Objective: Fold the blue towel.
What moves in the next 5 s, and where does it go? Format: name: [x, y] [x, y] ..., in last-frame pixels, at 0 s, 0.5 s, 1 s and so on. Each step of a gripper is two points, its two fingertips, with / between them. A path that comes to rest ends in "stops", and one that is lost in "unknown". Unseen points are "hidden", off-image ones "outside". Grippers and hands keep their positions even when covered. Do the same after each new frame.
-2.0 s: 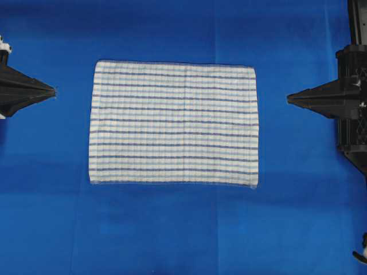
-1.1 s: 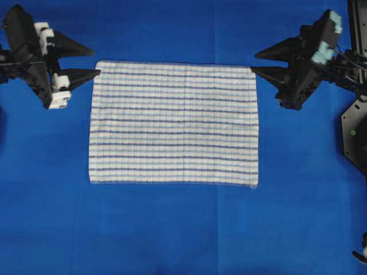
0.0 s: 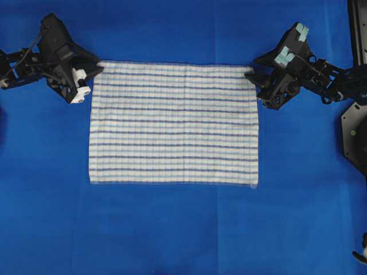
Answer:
blue and white striped towel: [174, 123] [174, 122] [174, 125] [174, 127] [174, 148] [174, 150] stops
robot's left gripper: [98, 60]/[103, 70] [101, 66]/[102, 69] [101, 62]/[103, 65] [105, 88]/[106, 92] [95, 134]/[94, 139] [91, 154]/[91, 158] [93, 156]/[92, 161] [92, 144]/[89, 171] [96, 124]/[94, 151] [104, 112]/[106, 137] [107, 119]/[108, 136]
robot's right gripper: [247, 76]/[259, 61] [251, 70]/[252, 68] [252, 66]/[253, 64] [254, 88]/[255, 86] [263, 121]/[264, 119] [263, 149]/[263, 147] [256, 159]/[257, 157] [253, 170]/[256, 152] [247, 157]/[252, 127] [243, 136]/[253, 108] [243, 131]/[252, 110]

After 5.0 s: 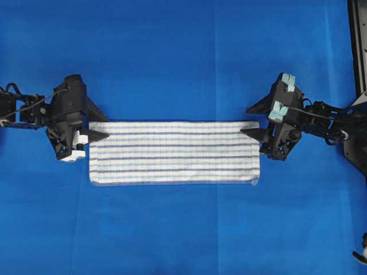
blue and white striped towel: [174, 152] [175, 151] [173, 146] [173, 142] [180, 127] [194, 107] [214, 95] [221, 96] [209, 98] [197, 101] [189, 101]
robot's left gripper: [107, 119]/[108, 136] [109, 126]/[109, 129] [105, 123]/[105, 126] [103, 125]/[103, 128] [122, 145]/[122, 149] [176, 162]/[176, 166] [221, 171]/[221, 174] [237, 167]/[237, 171] [224, 164]/[225, 168] [197, 157]/[198, 160] [189, 159]/[190, 163]
robot's right gripper: [243, 131]/[252, 110] [246, 127]/[247, 125] [245, 127]/[246, 125] [248, 131]/[248, 129] [238, 99]/[239, 97] [228, 50]/[229, 49] [217, 19]/[218, 18] [218, 11]/[219, 9] [205, 19]/[206, 17] [175, 18]/[176, 17] [172, 23]/[174, 21]

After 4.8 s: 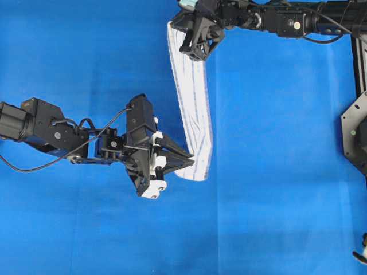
blue and white striped towel: [192, 101] [182, 100] [179, 102] [177, 103] [177, 103] [177, 103] [177, 102] [177, 101] [177, 100] [176, 97] [176, 96]
robot's left gripper: [192, 160]/[193, 163] [181, 149]/[186, 170] [148, 153]/[152, 186] [136, 104]/[143, 136] [130, 59]/[141, 92] [128, 33]/[143, 65] [132, 10]/[152, 35] [137, 13]/[154, 33] [151, 27]/[153, 29] [151, 24]/[153, 26] [148, 12]/[150, 15]
robot's right gripper: [172, 22]/[173, 21] [164, 33]/[178, 9] [162, 35]/[178, 8] [198, 34]/[215, 5] [221, 40]/[240, 13] [208, 34]/[227, 8] [197, 32]/[217, 11] [195, 36]/[212, 20] [200, 31]/[203, 29] [201, 30]/[203, 28] [205, 20]/[208, 18]

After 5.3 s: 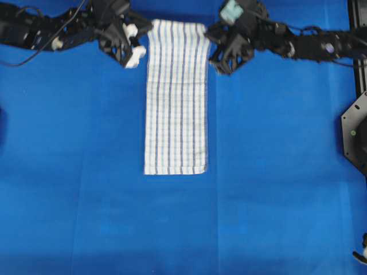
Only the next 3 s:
blue and white striped towel: [177, 97] [176, 124] [176, 131] stops
robot's left gripper: [151, 24]/[153, 27] [151, 95]/[152, 98] [150, 142]/[151, 146] [146, 149]/[146, 153] [146, 144]/[147, 155] [138, 127]/[140, 162] [113, 114]/[109, 153]
robot's right gripper: [206, 33]/[209, 30] [209, 88]/[211, 85] [205, 127]/[207, 124] [201, 142]/[202, 138] [197, 152]/[206, 131] [198, 150]/[211, 119] [239, 131]/[247, 95]

